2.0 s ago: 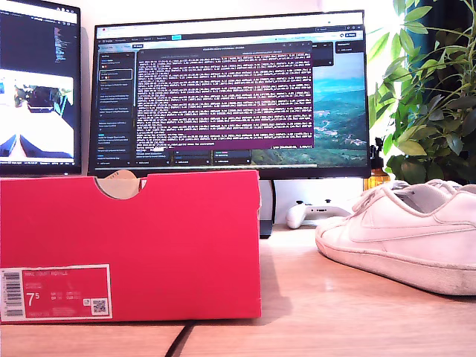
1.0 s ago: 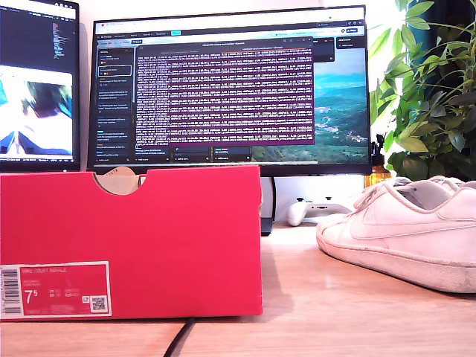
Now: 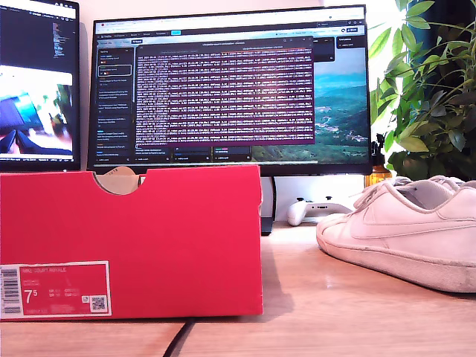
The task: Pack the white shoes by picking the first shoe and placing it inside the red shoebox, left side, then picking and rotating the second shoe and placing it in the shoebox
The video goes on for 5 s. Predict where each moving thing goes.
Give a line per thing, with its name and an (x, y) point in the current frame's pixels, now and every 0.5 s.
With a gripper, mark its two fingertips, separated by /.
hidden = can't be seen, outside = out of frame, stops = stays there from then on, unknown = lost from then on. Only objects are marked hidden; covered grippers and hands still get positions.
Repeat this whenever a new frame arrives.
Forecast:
white sneaker: (414, 238) (414, 238) (414, 238) (411, 238) (407, 238) (372, 196) (316, 127) (224, 107) (158, 122) (145, 169) (132, 217)
right gripper: outside (433, 99)/(440, 101) (408, 132)/(437, 139) (398, 178)/(428, 178) (393, 224)/(418, 214) (353, 189)/(375, 183) (289, 101)/(312, 106) (209, 82)/(232, 90) (152, 100)/(174, 108) (139, 148)/(155, 154) (125, 196)/(137, 201)

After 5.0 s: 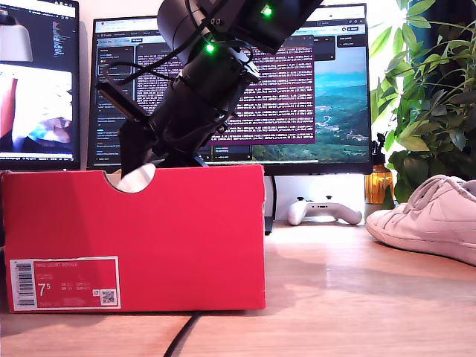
white sneaker: (132, 217) (119, 232) stops
white sneaker: (440, 221) (440, 221) (440, 221) (440, 221) (440, 221) (440, 221) (440, 221) (440, 221) (428, 208) (396, 177) (356, 91)
right gripper: (125, 196)/(137, 201) (109, 165)/(129, 184) (250, 95)/(284, 110) (338, 106)/(377, 113) (426, 117)/(469, 115) (457, 160)/(475, 160) outside outside outside (455, 168)/(465, 165) (413, 85)/(422, 86)

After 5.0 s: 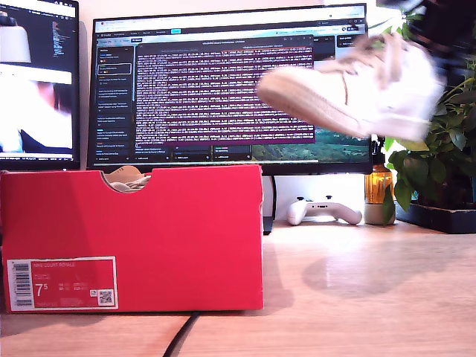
white sneaker: (356, 91) (283, 80) (234, 102) (212, 140) (215, 180) hidden hidden hidden hidden hidden hidden
right gripper: (413, 85)/(422, 86) (321, 58)/(329, 61) (265, 81)/(273, 84) (231, 122)/(238, 125) (222, 165)/(229, 167) (220, 185)/(227, 187) (210, 201)/(217, 203) (219, 203)/(227, 205) (239, 152)/(243, 151) (280, 163)/(284, 162) (344, 136)/(349, 136)

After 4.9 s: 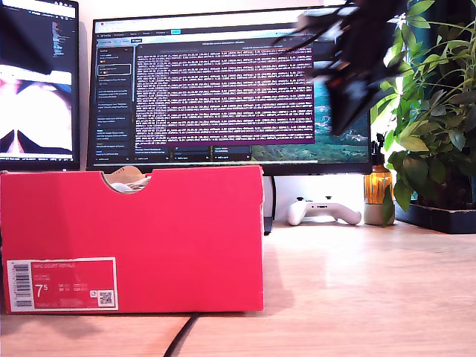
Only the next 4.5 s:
left gripper: (49, 74)/(52, 70) (30, 69)/(33, 66) outside outside outside outside outside outside outside outside
right gripper: (334, 135)/(338, 135) (386, 140)/(391, 141) (431, 183)/(437, 184) outside outside outside outside outside outside outside

